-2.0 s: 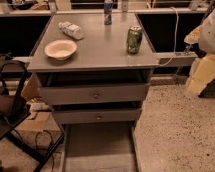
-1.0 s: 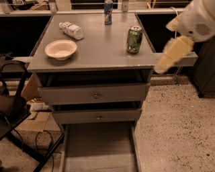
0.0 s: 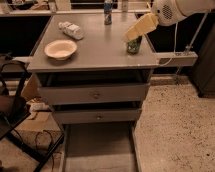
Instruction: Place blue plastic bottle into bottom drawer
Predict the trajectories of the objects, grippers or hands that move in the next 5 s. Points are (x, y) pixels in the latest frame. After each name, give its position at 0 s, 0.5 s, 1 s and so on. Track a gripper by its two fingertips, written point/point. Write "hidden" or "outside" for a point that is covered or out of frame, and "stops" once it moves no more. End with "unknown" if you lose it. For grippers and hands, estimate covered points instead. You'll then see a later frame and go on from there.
robot gripper with yellow fingers: (124, 40)/(148, 4) (117, 39)/(140, 5) (96, 34)/(115, 6) (78, 31)/(93, 8) (64, 30)/(77, 8) (62, 31)/(74, 10) (61, 33)/(73, 13) (63, 35)/(74, 17) (67, 35)/(75, 22) (70, 34)/(75, 25) (70, 33)/(75, 24)

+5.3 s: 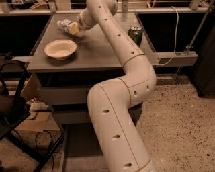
clear plastic water bottle: (72, 29) (80, 19) (92, 9) (112, 2) (131, 0) (145, 8) (148, 44) (146, 57) (140, 70) (138, 95) (137, 103)
robot gripper with yellow fingers: (70, 32)/(75, 24) (79, 23)/(84, 14) (91, 14)/(96, 3) (115, 4)/(119, 1) (135, 0)/(141, 0) (149, 14)/(158, 6) (150, 55)/(162, 41) (148, 68)/(160, 55) (144, 82)/(155, 67) (145, 106)/(152, 89) (145, 114)/(150, 96)

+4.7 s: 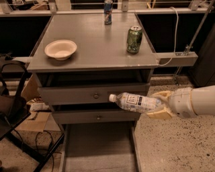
clear plastic water bottle: (137, 103) (133, 106) (123, 120) (116, 133) (114, 138) (113, 138) (111, 137) (106, 141) (104, 146) (102, 150) (102, 150)
robot gripper with yellow fingers: (145, 114)/(150, 96) (142, 116)/(147, 98) (131, 129)/(135, 113) (123, 141)/(125, 127) (120, 145)/(123, 133) (119, 146)/(121, 133) (116, 144)/(119, 132) (111, 147)/(114, 136) (109, 153)/(112, 141) (108, 156)/(111, 145) (108, 157)/(111, 145)

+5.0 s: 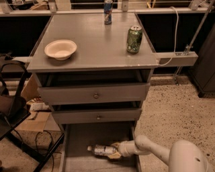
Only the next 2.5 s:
robot gripper with yellow fingers: (108, 157)/(111, 145) (111, 163)/(114, 139) (115, 165)/(117, 139) (119, 168)/(121, 139) (122, 170)/(122, 142) (124, 171)/(124, 144)

